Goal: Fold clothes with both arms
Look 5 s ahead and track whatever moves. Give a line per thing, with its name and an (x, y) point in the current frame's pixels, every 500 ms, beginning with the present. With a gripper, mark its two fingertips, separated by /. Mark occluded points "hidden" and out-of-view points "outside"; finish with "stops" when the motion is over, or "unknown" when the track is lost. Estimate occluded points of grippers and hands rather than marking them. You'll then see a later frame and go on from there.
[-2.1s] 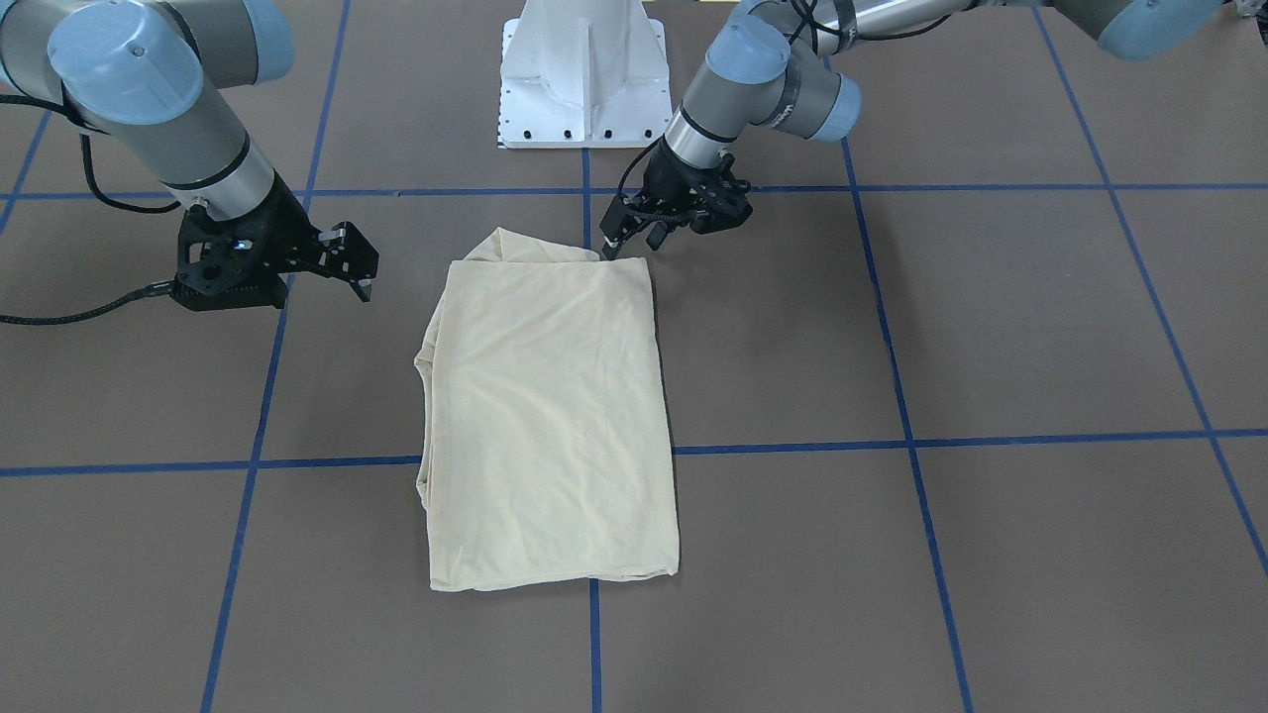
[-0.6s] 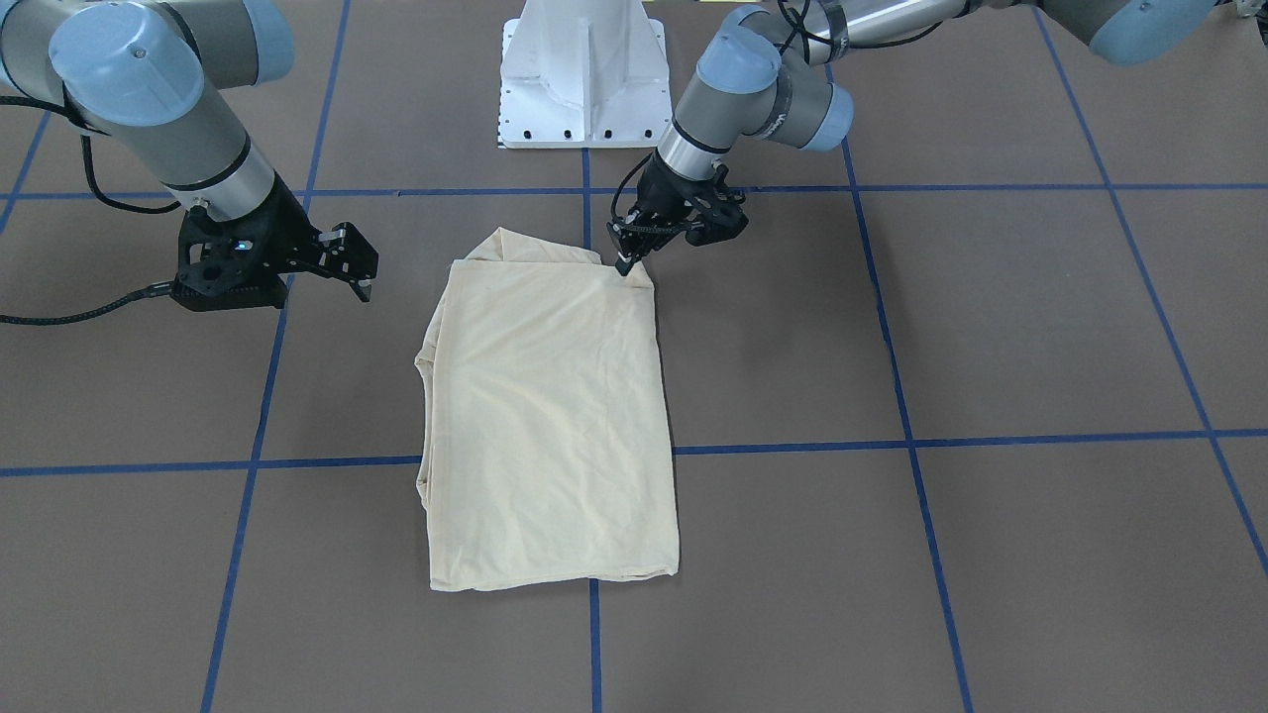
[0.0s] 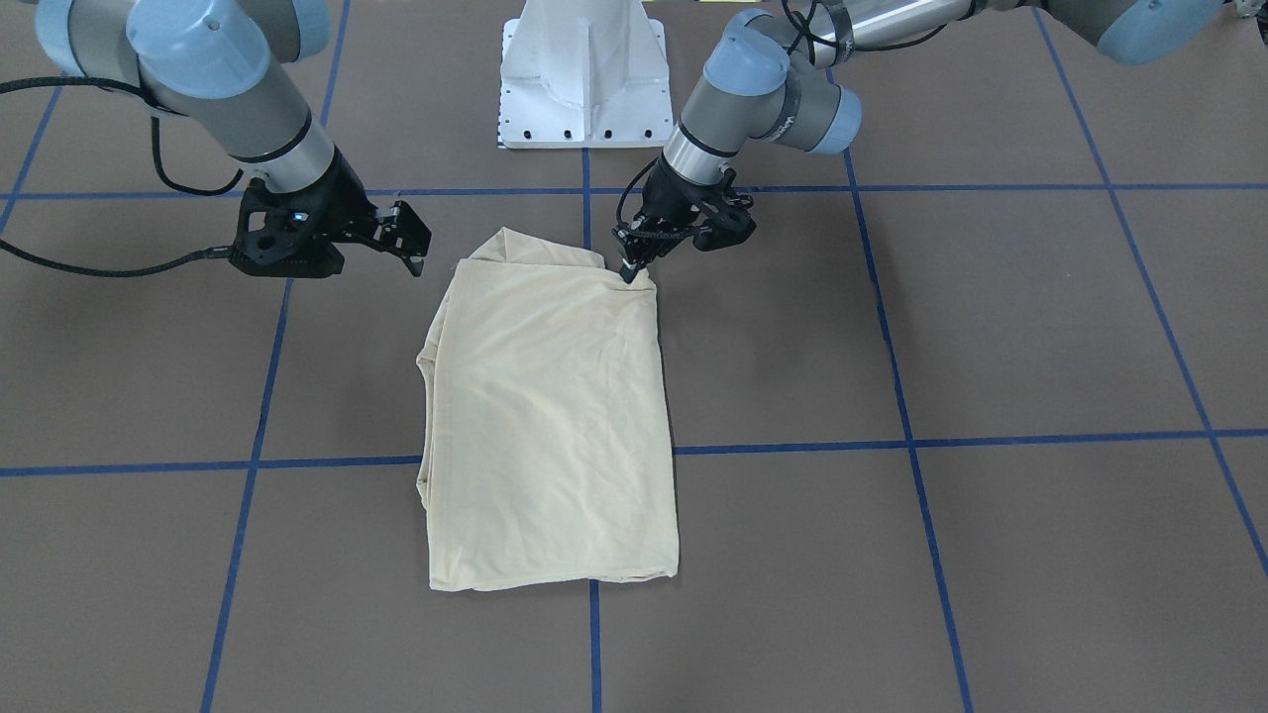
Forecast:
cream cloth: (549, 416) (549, 416) (549, 416) (549, 416) (549, 416) (549, 416) (549, 416) (549, 412) (549, 389) (549, 365) (552, 365)
robot's left gripper: (626, 280)/(625, 281) (627, 282)/(625, 282) (626, 282)/(625, 283) (626, 284)/(625, 284) (627, 284)/(625, 284) (627, 284)/(625, 284) (627, 284)/(626, 284) (628, 284)/(626, 284) (624, 269)/(622, 269) (607, 211)/(606, 211) (606, 182)/(605, 182)
robot's right gripper: (416, 272)/(343, 270) (487, 260)/(426, 239) (499, 267)/(448, 236) (510, 278)/(461, 245) (509, 275)/(460, 243) (503, 273)/(469, 250) (490, 263)/(489, 261) (489, 260)/(488, 260) (475, 245)/(474, 244) (464, 214)/(464, 214) (464, 197)/(464, 197)

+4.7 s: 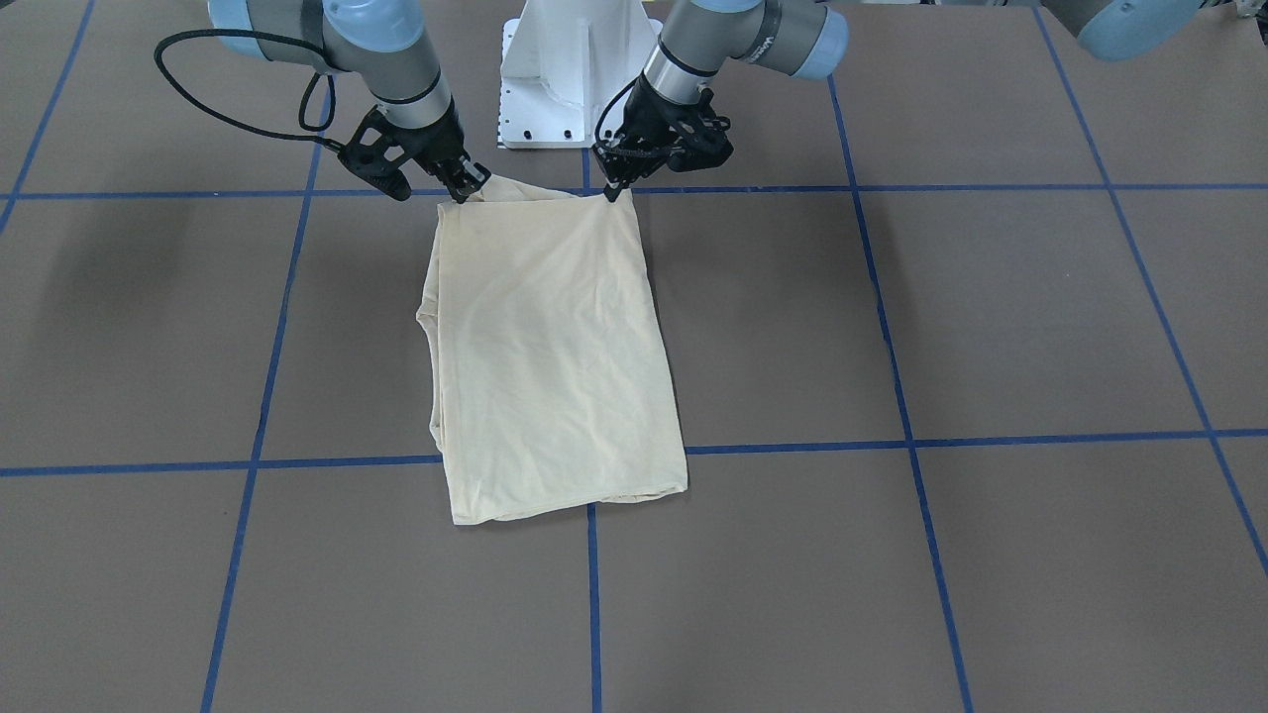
cream cloth: (549, 356) (554, 370) (559, 383) (563, 396) (566, 407) (567, 412) (567, 415) stops
robot's left gripper: (609, 200)/(608, 200) (602, 172)/(601, 172) (620, 217)/(618, 217) (641, 331)/(640, 331) (661, 404)/(659, 404) (652, 430)/(650, 430) (664, 447)/(662, 447) (678, 448)/(656, 455) (732, 435)/(676, 452) (782, 414)/(725, 425) (809, 411)/(753, 421)
robot's right gripper: (463, 200)/(463, 200) (460, 210)/(459, 210) (451, 267)/(450, 267) (447, 353)/(447, 353) (472, 438)/(471, 438) (486, 459)/(485, 459) (480, 467)/(479, 466) (485, 473)/(478, 467) (532, 463)/(485, 431) (586, 400)/(518, 383) (593, 397)/(522, 395)

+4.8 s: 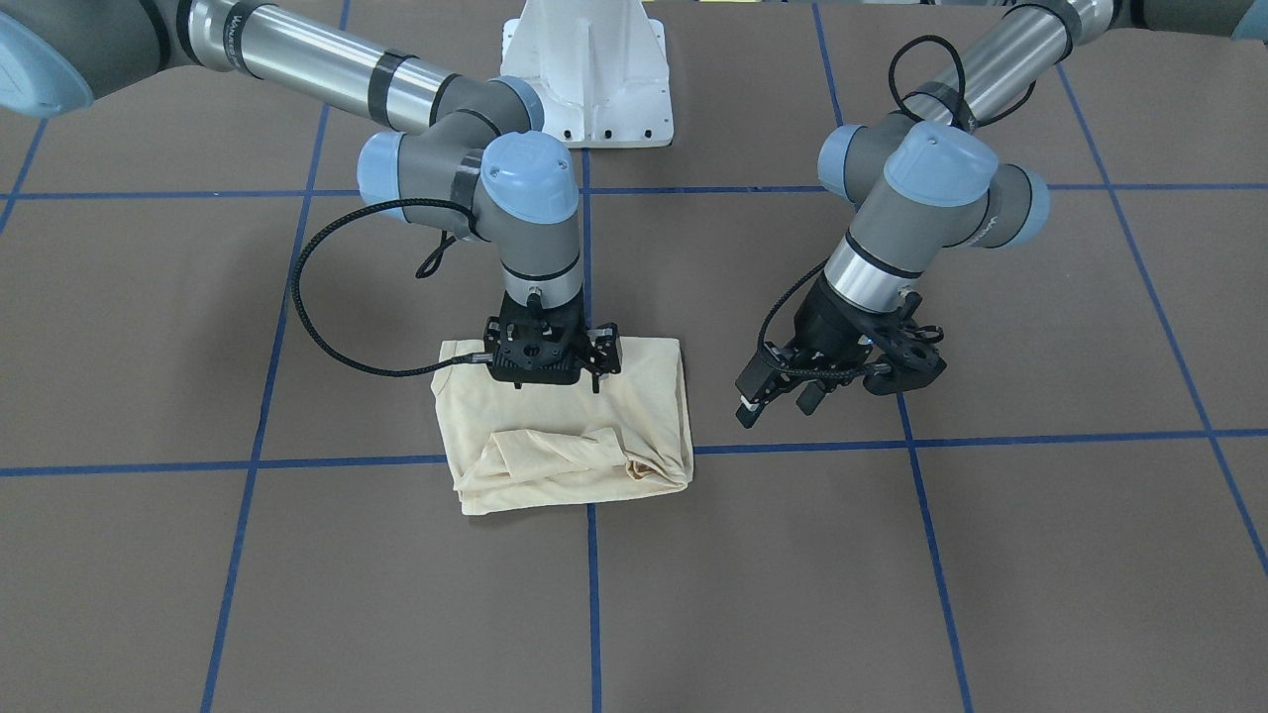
robot's left gripper: (800, 412)/(744, 423) (821, 413)/(764, 423) (826, 416)/(769, 426) (830, 418)/(773, 429) (893, 409)/(832, 412) (1074, 398)/(1006, 397) outside/(1234, 389) outside outside outside outside
robot's right gripper: (593, 390)/(522, 386) (598, 422)/(528, 420) (605, 479)/(530, 478) (612, 523)/(534, 524) (558, 505)/(475, 504) (324, 456)/(230, 459) (52, 387)/outside outside outside outside outside

